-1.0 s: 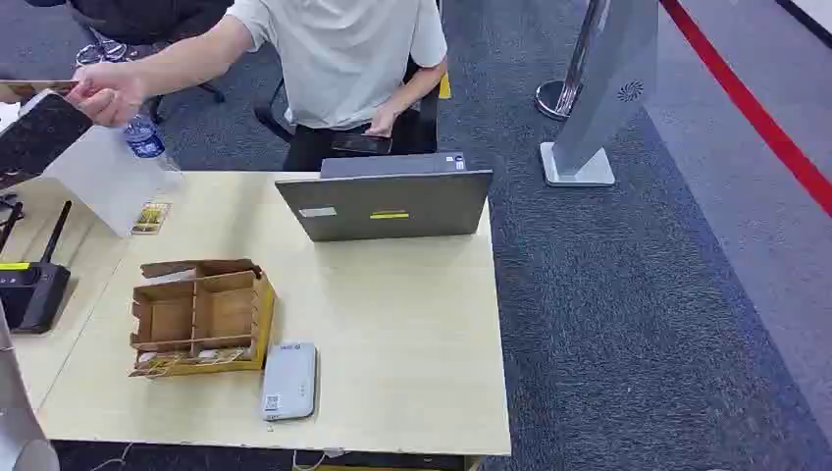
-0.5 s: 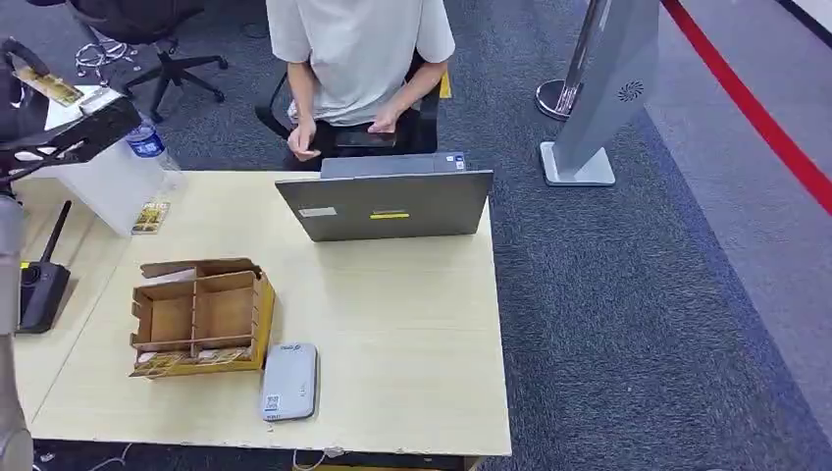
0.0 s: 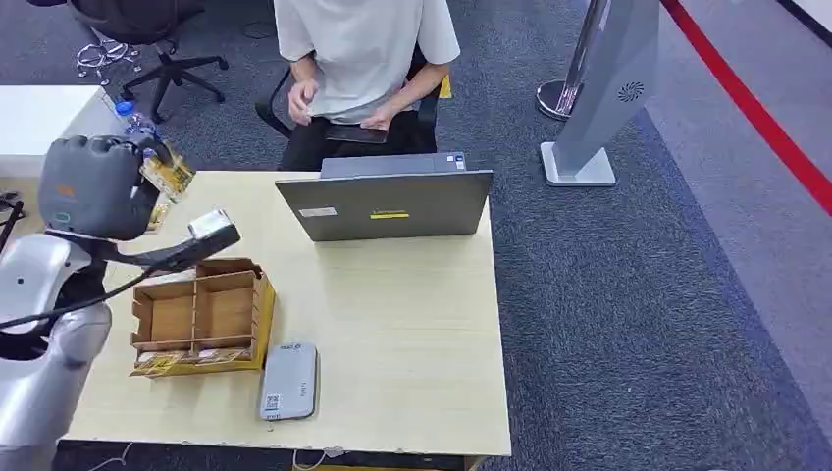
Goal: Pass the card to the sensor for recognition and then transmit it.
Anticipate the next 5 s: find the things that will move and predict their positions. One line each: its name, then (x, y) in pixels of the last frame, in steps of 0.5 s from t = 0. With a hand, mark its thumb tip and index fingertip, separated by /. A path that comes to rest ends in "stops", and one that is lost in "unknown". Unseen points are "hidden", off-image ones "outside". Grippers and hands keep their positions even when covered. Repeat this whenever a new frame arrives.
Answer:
yellow card: (168, 173) (269, 337) (269, 388) (277, 369) (254, 261) (151, 135) hidden (230, 233) (265, 207) (270, 200) (268, 199)
robot hand: (155, 174)/(169, 157) (263, 333)/(276, 320) (264, 380)/(276, 369) (270, 362)/(283, 349) (239, 264)/(254, 244) (142, 145)/(139, 114) (155, 176)/(123, 100) (170, 262)/(154, 172) (175, 385)/(191, 306) (195, 395)/(209, 317) (213, 382)/(219, 304)
human hand on the left: (307, 108)/(309, 121) outside outside outside (234, 41)/(216, 43) (158, 135)/(164, 153) (179, 185)/(176, 200) (223, 226)/(211, 239) (259, 206)/(256, 218) (266, 200)/(270, 210) (264, 199)/(271, 209)

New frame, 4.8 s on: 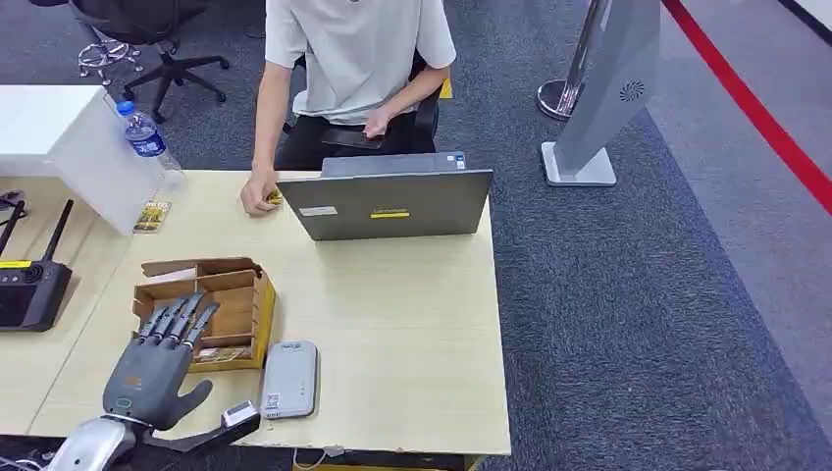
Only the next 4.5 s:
yellow card: (222, 354) (222, 354) (224, 353) (225, 350) (222, 324) (197, 239) (160, 126) hidden hidden hidden
robot hand: (209, 384)/(216, 306) (218, 379)/(224, 301) (219, 365)/(224, 328) (218, 357)/(221, 340) (208, 332)/(211, 319) (183, 246)/(185, 231) (152, 130)/(151, 108) outside outside outside
human hand on the left: (266, 199)/(273, 208) (261, 198)/(268, 210) (271, 201)/(267, 213) (274, 205)/(266, 215) (251, 196)/(253, 213) (200, 151)/(209, 181) (140, 87)/(150, 130) (205, 119)/(207, 148) (269, 150)/(265, 166) (308, 169)/(300, 177)

